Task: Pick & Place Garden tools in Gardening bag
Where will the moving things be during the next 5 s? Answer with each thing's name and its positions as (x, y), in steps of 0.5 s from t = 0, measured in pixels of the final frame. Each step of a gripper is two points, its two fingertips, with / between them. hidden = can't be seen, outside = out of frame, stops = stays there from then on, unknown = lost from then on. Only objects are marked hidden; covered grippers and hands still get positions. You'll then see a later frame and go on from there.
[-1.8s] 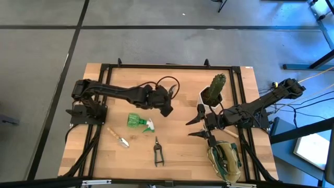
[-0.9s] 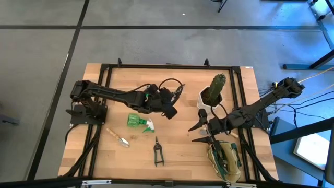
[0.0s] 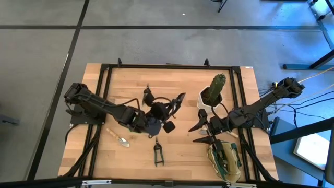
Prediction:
green-handled curved-blade pruning shears: (176, 104) (171, 104) (168, 105) (167, 104) (165, 101) (165, 101) (165, 102) stops
robot's left gripper: (172, 103)/(173, 104) (167, 103)/(168, 104) (165, 103)/(166, 104) (163, 101)/(164, 102) (160, 99)/(162, 99) (160, 99)/(162, 100) (161, 101)/(162, 102) stops
robot's right gripper: (192, 141)/(189, 132) (193, 140)/(189, 130) (187, 123)/(187, 114) (186, 118)/(186, 110) (182, 114)/(184, 105) (175, 109)/(178, 101) (166, 112)/(169, 102) (165, 108)/(168, 99) (165, 108)/(168, 99) (163, 107)/(165, 98) (163, 105)/(165, 98)

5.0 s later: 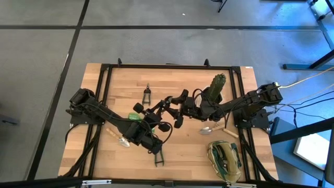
green-handled curved-blade pruning shears: (165, 104) (166, 103) (167, 105) (171, 109) (175, 114) (179, 118) (190, 129) (201, 140) (212, 151) (224, 160) (238, 161)
robot's left gripper: (161, 103)/(162, 104) (162, 103)/(163, 104) (161, 105)/(165, 108) (160, 107)/(164, 111) (159, 108)/(163, 112) (161, 112)/(164, 116) (172, 125)/(173, 130) (181, 142)/(180, 148) (184, 145)/(182, 150) (191, 137)/(190, 142) (196, 119)/(195, 124)
robot's right gripper: (163, 105)/(165, 98) (163, 103)/(164, 101) (164, 105)/(165, 103) (168, 104)/(169, 102) (174, 110)/(174, 108) (179, 118)/(180, 116) (187, 130)/(187, 128) (200, 144)/(200, 142) (215, 151)/(215, 149) (232, 161)/(231, 158) (246, 164)/(245, 161)

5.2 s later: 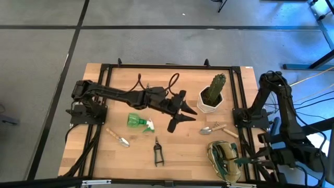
green-handled curved-blade pruning shears: (244, 161) (245, 160) (236, 156) (228, 154) (228, 153) (227, 153) (227, 154) stops
robot's left gripper: (197, 115)/(196, 120) (197, 114)/(196, 119) (197, 120)/(195, 125) (194, 131)/(192, 137) (194, 133)/(191, 138) stops
robot's right gripper: (252, 162)/(251, 160) (253, 162)/(252, 159) (240, 155)/(239, 152) (227, 155)/(226, 153) (228, 156)/(228, 154) (227, 156)/(228, 155) (228, 158)/(229, 157) (232, 162)/(233, 161) stops

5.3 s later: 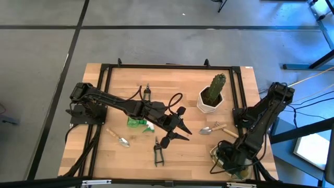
robot's left gripper: (192, 135)/(189, 140) (192, 135)/(189, 140) (191, 135)/(189, 140) (191, 135)/(189, 140) (191, 135)/(189, 140) (191, 135)/(189, 140) (191, 135)/(189, 140) (190, 135)/(188, 140) (188, 149)/(186, 154) (196, 158)/(194, 163) (203, 159)/(202, 163)
robot's right gripper: (230, 161)/(231, 160) (230, 161)/(231, 160) (229, 160)/(230, 159) (230, 161)/(231, 159) (230, 164)/(232, 159) (229, 162)/(231, 156) (230, 162)/(232, 157) (231, 157)/(233, 151) (218, 153)/(220, 147) (209, 154)/(210, 147) (212, 153)/(214, 147)

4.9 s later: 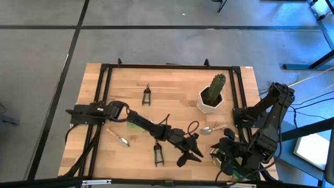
tan and green gardening bag: (231, 163) (231, 162) (232, 162) (232, 162) (233, 162) (233, 161) (232, 160) (231, 159) (230, 158) (229, 156) (228, 155)
robot's right gripper: (211, 154)/(211, 147) (222, 152)/(223, 147) (222, 155)/(222, 149) (221, 154)/(220, 147) (221, 151)/(220, 144) (218, 146)/(218, 145) (218, 141)/(218, 140) (222, 139)/(222, 138) (223, 140)/(224, 140) (226, 137)/(226, 137) (226, 134)/(226, 134)

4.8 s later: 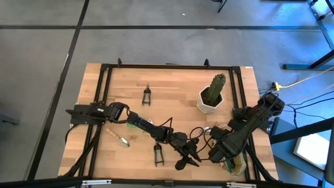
robot's left gripper: (201, 162)/(199, 166) (201, 162)/(199, 166) (201, 162)/(199, 166) (203, 155)/(202, 159) (206, 145)/(205, 149) (211, 140)/(210, 144) (214, 140)/(214, 144) (216, 136)/(216, 139) (214, 134)/(214, 137) (212, 137)/(212, 139) (213, 147)/(213, 147)
robot's right gripper: (226, 135)/(226, 135) (225, 134)/(226, 134) (223, 137)/(225, 133) (219, 142)/(221, 135) (214, 148)/(215, 140) (218, 155)/(219, 147) stops

